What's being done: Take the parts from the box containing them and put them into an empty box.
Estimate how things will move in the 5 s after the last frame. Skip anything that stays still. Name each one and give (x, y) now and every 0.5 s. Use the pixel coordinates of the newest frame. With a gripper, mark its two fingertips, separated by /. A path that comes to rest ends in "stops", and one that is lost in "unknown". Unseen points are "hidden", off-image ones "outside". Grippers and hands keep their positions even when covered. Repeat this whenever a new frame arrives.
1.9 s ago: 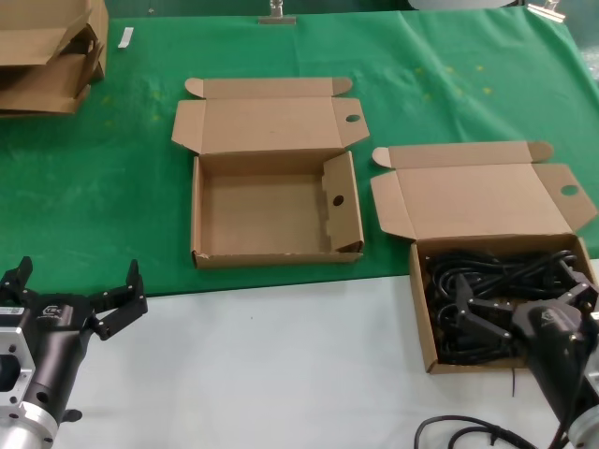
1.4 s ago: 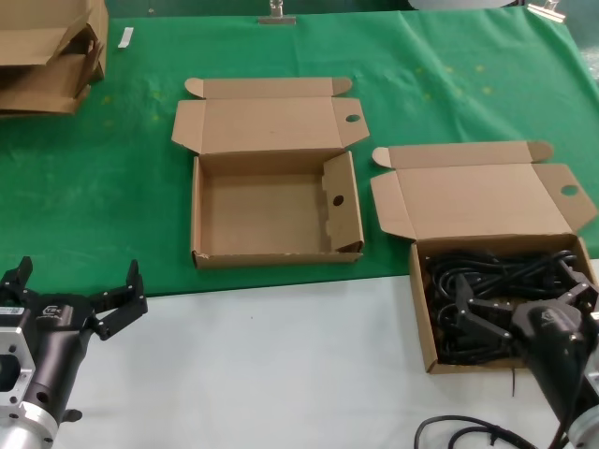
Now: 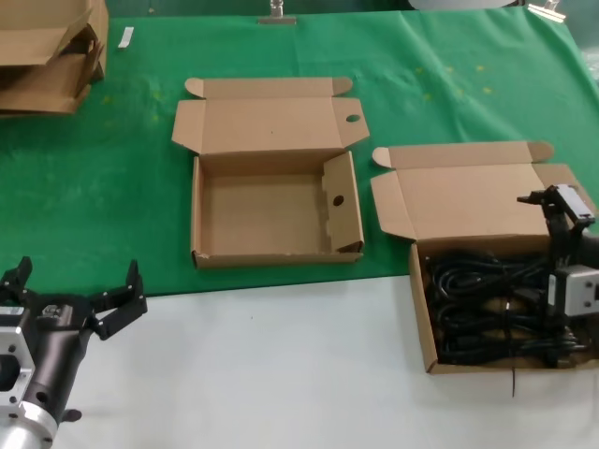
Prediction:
robot's right gripper: (517, 294)/(520, 204) (525, 297)/(518, 210) (512, 314)/(507, 226) (501, 312)/(496, 235) (498, 286)/(495, 239) (501, 279)/(499, 258) (512, 283)/(512, 272) (515, 298)/(514, 274) (507, 299)/(501, 255) (511, 302)/(504, 262) (492, 294)/(489, 278)

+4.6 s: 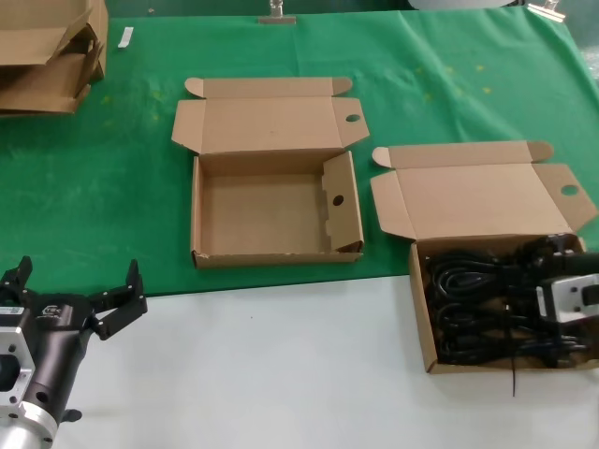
coiled black power cable: (502, 276) (500, 275) (495, 244) (367, 193) (291, 178) (268, 198) (266, 203) stops
robot's right gripper: (507, 301)/(501, 266) (493, 292)/(490, 276) (485, 256)/(484, 243) (357, 197)/(356, 185) (274, 187)/(271, 176) (269, 194)/(266, 183) (313, 183)/(311, 149) (357, 198)/(366, 128) (344, 220)/(377, 139) (350, 233)/(409, 158) (377, 244)/(455, 187)

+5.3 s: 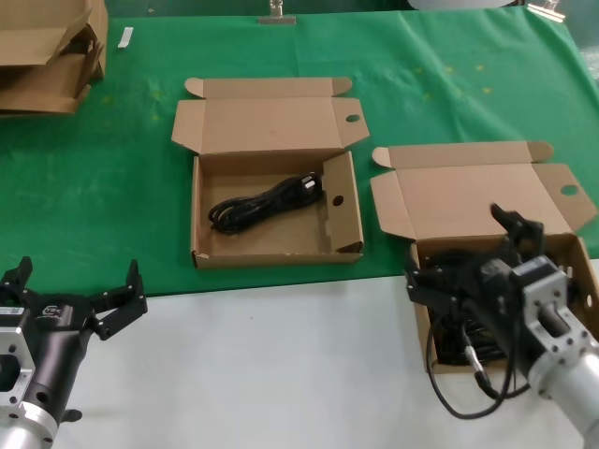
robot's right gripper: (402, 253)/(489, 210) (454, 276)/(549, 257) (462, 279)/(558, 264) stops

